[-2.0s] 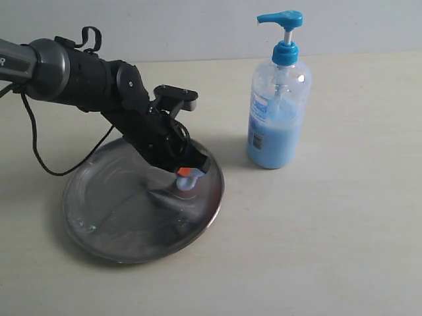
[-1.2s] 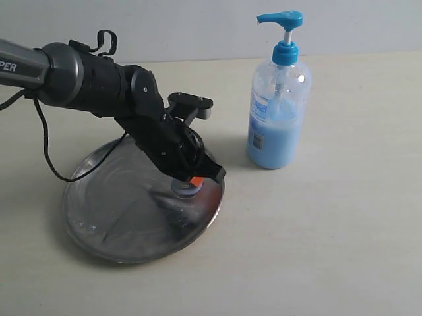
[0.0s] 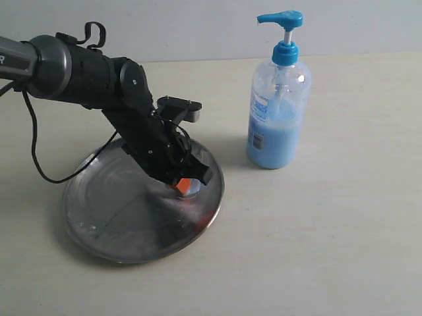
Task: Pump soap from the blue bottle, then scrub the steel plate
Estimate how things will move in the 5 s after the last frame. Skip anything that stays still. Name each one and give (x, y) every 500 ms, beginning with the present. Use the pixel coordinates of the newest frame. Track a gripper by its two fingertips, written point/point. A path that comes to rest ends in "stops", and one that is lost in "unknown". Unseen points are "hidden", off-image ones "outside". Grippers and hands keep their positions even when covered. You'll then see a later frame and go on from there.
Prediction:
robot's left gripper: (192, 192)/(192, 192) (199, 175)/(200, 176) (180, 186)/(180, 186) (197, 182)/(198, 182) (188, 185)/(189, 185) (199, 200)/(199, 200) (212, 176)/(213, 176) (205, 172)/(206, 172) (185, 175)/(185, 175) (194, 185)/(195, 185) (220, 187)/(220, 187)

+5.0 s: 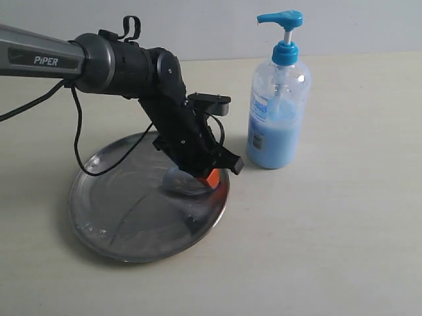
robot's left gripper: (220, 187)/(220, 187) (195, 170)/(196, 170) (213, 187)/(214, 187) (181, 169)/(182, 170) (194, 184)/(194, 184) (181, 177)/(182, 177) (197, 184)/(198, 185) (203, 184)/(203, 184) (197, 144)/(197, 144) (195, 110)/(196, 110) (174, 110)/(175, 110)

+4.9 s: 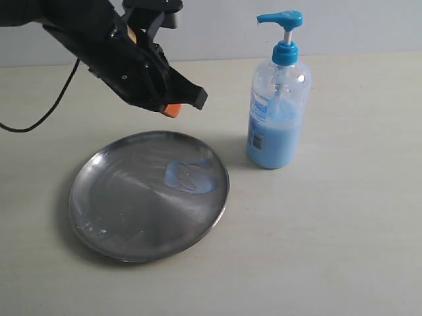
robot's left gripper: (179, 111)/(180, 111) (152, 114)/(153, 114) (114, 91)/(115, 91) (67, 65)/(68, 66) (67, 65)/(68, 66) (36, 40)/(37, 40) outside outside outside outside outside

